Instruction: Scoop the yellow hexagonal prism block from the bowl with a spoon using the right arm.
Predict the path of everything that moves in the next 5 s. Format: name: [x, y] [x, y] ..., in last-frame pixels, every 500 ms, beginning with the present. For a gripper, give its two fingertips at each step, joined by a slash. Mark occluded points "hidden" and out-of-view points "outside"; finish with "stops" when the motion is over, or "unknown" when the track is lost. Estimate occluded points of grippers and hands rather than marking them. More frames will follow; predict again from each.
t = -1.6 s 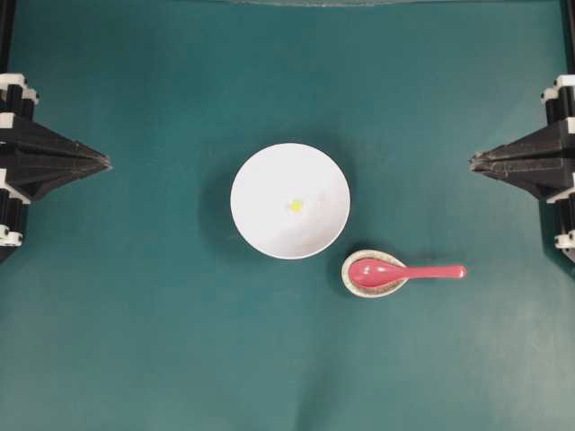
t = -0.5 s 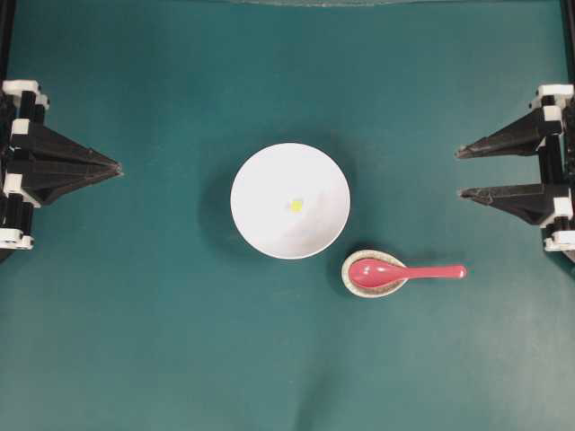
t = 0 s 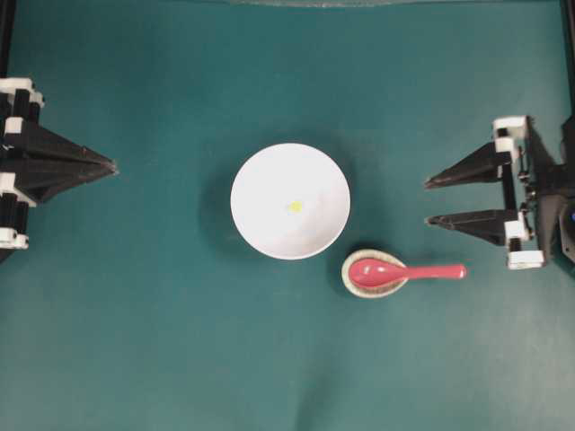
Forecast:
red soup spoon: [395, 273] [395, 273] [395, 273] [395, 273] [395, 273] [395, 273] [395, 273] [395, 273] [395, 273] [391, 258] [387, 243]
robot's right gripper: [437, 233]/[432, 174] [427, 276]/[420, 222] [425, 295]/[418, 242] [425, 299]/[419, 248] [424, 302]/[418, 251] [422, 298]/[418, 248] [422, 296]/[418, 251] [421, 295]/[417, 251] [422, 291]/[419, 254] [421, 288]/[418, 257] [419, 278]/[416, 244]

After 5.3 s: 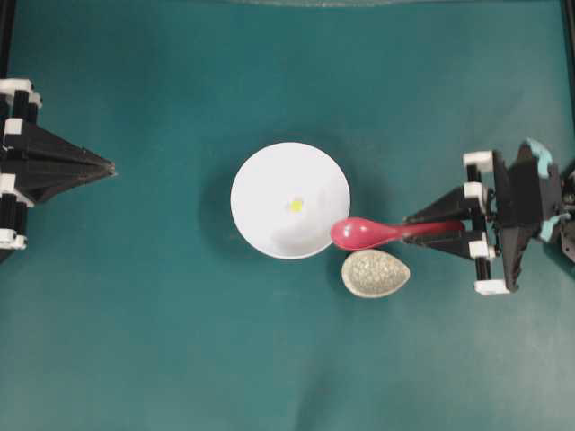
red soup spoon: [385, 233] [369, 212] [353, 191] [333, 194] [334, 191] [332, 195] [327, 202] [316, 203] [299, 202] [289, 200] [286, 197]
yellow hexagonal block: [296, 206] [296, 206] [296, 206] [296, 206] [296, 206] [296, 206] [296, 206] [287, 203] [269, 200] [262, 198] [262, 196]
robot's right gripper: [412, 250]/[410, 214] [410, 211]/[408, 175] [387, 200]/[386, 165] [360, 205]/[360, 172] [358, 201]/[359, 169] [352, 198]/[355, 167] [354, 212]/[356, 182] [344, 214]/[346, 184] [320, 209]/[323, 179] [303, 207]/[306, 177] [294, 205]/[297, 174]

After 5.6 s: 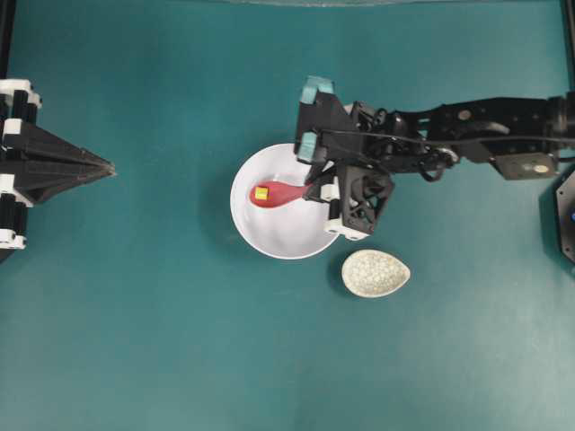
red soup spoon: [282, 193] [292, 189] [298, 180] [304, 170] stops
yellow hexagonal block: [261, 193] [271, 189] [272, 180] [273, 170] [272, 167] stops
robot's right gripper: [306, 203]/[310, 173] [323, 204]/[326, 171] [330, 193]/[333, 158] [339, 184]/[341, 147] stops

